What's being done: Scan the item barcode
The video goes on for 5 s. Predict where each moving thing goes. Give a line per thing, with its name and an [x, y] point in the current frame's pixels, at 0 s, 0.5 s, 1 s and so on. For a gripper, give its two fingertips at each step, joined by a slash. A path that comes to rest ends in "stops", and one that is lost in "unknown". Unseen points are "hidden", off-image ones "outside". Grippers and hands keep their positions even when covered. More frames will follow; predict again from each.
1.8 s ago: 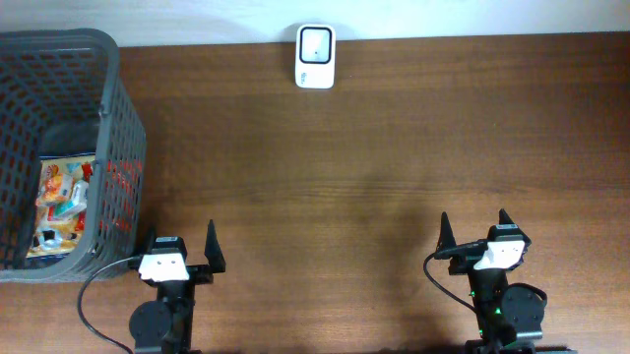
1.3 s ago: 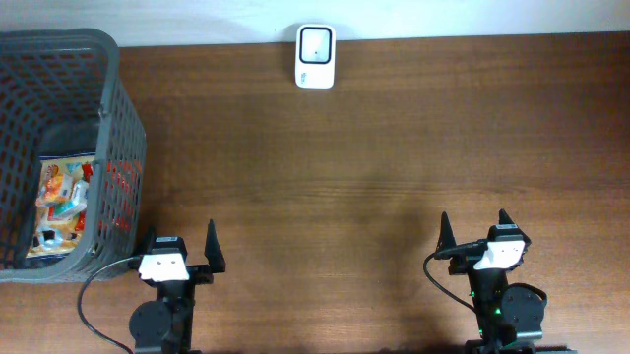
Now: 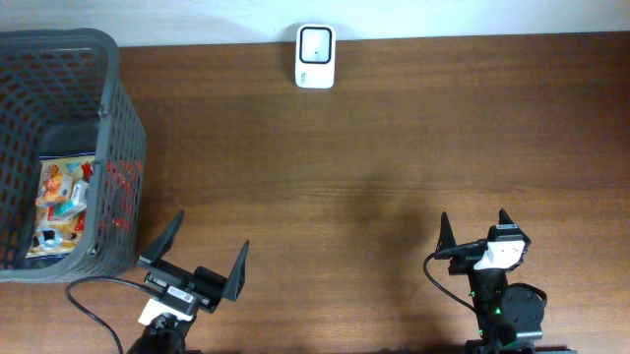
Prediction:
orange tissue pack: [55, 187] [55, 187] [55, 187] [55, 188] [56, 191] [194, 67] [305, 96] [382, 156] stops
robot's left gripper: [178, 210]/[240, 238] [108, 79]/[184, 93] outside/[21, 124] [31, 198]/[59, 166] [65, 189]/[65, 189] [141, 16]/[141, 16] [379, 141]/[379, 141] [190, 21]/[246, 5] [18, 161]/[52, 119] [75, 211]/[98, 184] [50, 168]/[51, 167]

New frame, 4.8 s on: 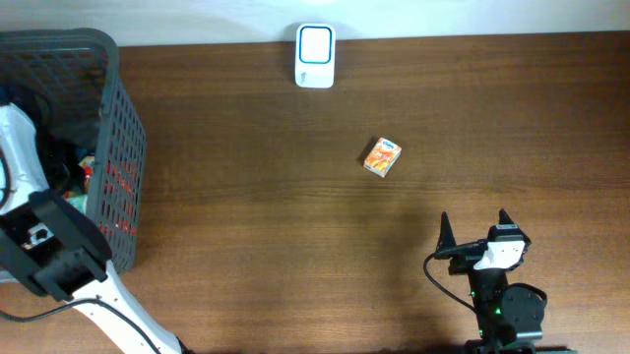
teal tissue pack: [75, 208] [75, 208] [73, 209] [33, 116] hidden [357, 161] stops
red snack bag: [106, 195] [106, 195] [106, 195] [106, 195] [106, 195] [106, 195] hidden [107, 195] [125, 169] [166, 99] [278, 118]
robot's left gripper: [82, 194]/[82, 194] [64, 210]/[91, 178] [84, 211]/[84, 210] [138, 41]/[138, 40] [341, 133]/[342, 133] [372, 141]/[395, 147] [24, 47]/[96, 20] [41, 187]/[84, 162] [101, 204]/[110, 197] [22, 83]/[23, 83] [279, 99]/[280, 98]

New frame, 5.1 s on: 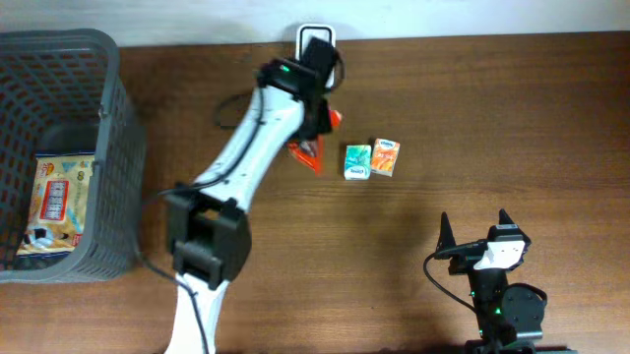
orange tissue pack: [385, 157] [406, 161] [411, 161] stops
teal tissue pack: [357, 161] [379, 165] [383, 165] stops
red snack bag: [313, 138] [347, 155] [354, 158] stops
yellow snack bag: [57, 204] [57, 204] [57, 204] [57, 204] [57, 204] [43, 161] [78, 112] [220, 147] [305, 168] stops
robot's left gripper: [300, 126]/[301, 126] [347, 160]/[370, 159] [152, 51]/[209, 46] outside/[47, 110] [49, 198]/[97, 181] [72, 199]/[72, 199] [94, 54]/[94, 54] [305, 135]/[306, 135] [242, 100]/[294, 90] [210, 105]/[261, 92] [211, 105]/[261, 92]
robot's right gripper: [445, 214]/[498, 212] [445, 214]/[498, 212] [445, 214]/[498, 212] [445, 214]/[498, 212] [445, 214]/[498, 212] [445, 214]/[498, 212] [445, 214]/[498, 212] [445, 214]/[498, 212] [445, 214]/[498, 212] [417, 228]/[459, 203] [409, 120]/[448, 127]

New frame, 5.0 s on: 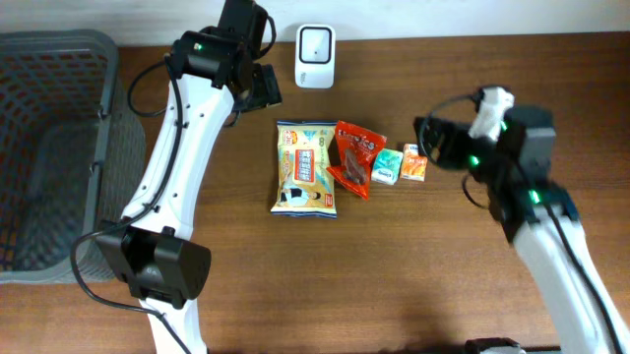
orange tissue pack: [414, 162] [410, 157] [405, 173] [405, 175] hidden [327, 38] hidden [615, 159] [619, 166] stops
teal tissue pack: [387, 166] [382, 166] [376, 172] [375, 172] [375, 172] [375, 172] [375, 172] [375, 172] [375, 172] [385, 178] [405, 189]
red snack bag: [356, 158] [352, 159] [341, 163] stops
yellow snack bag: [305, 168] [305, 168] [293, 169] stops
robot's right gripper: [414, 119]/[456, 124] [422, 167]/[426, 169] [407, 171]/[416, 177] [407, 171]/[412, 172] [333, 30]/[333, 30] [318, 5]/[318, 4] [478, 9]/[478, 9] [616, 141]/outside [401, 141]/[425, 148] [379, 175]/[381, 175] [399, 194]/[400, 194]

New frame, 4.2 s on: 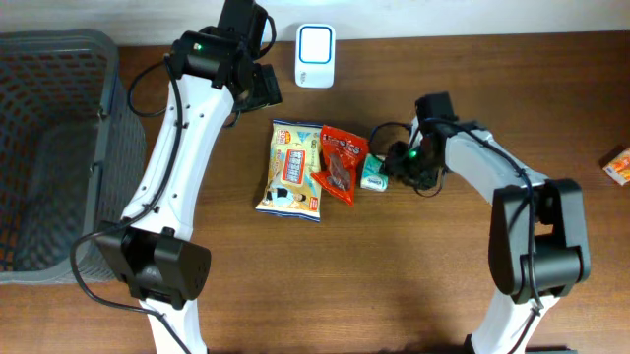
teal tissue pack: [375, 172] [394, 183] [414, 195] [426, 202] [409, 192] [392, 182] [389, 180] [374, 153] [320, 37] [551, 120] hidden
robot's right gripper: [380, 171]/[401, 179] [388, 183]/[388, 184] [445, 169]/[463, 174] [408, 202]/[420, 201] [423, 204]/[428, 203] [382, 169]/[382, 169] [388, 177]/[410, 182] [394, 125]/[394, 125] [318, 40]/[318, 40] [589, 120]/[589, 120] [558, 124]/[595, 149]

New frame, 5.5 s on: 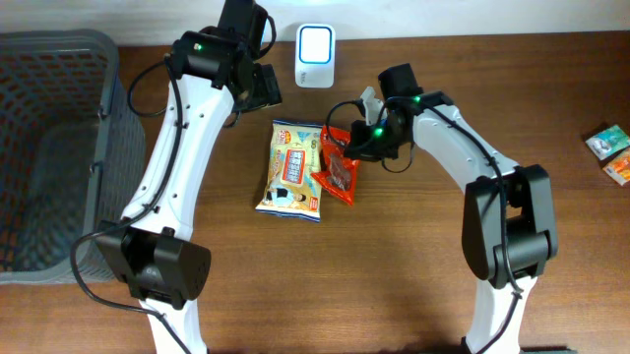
red snack bag: [341, 163] [365, 184] [362, 199] [365, 187] [369, 175] [374, 168] [391, 174] [407, 181] [442, 170] [452, 165] [439, 174]
yellow snack bag: [292, 169] [277, 168] stops
robot's right gripper: [346, 152]/[346, 152] [389, 173]/[389, 173] [361, 210]/[361, 210] [325, 201]/[368, 187] [364, 203]/[365, 203] [384, 177]/[393, 187] [404, 171]/[404, 171] [417, 172]/[461, 177] [425, 180]/[427, 180] [472, 152]/[477, 153] [399, 149]/[443, 140]

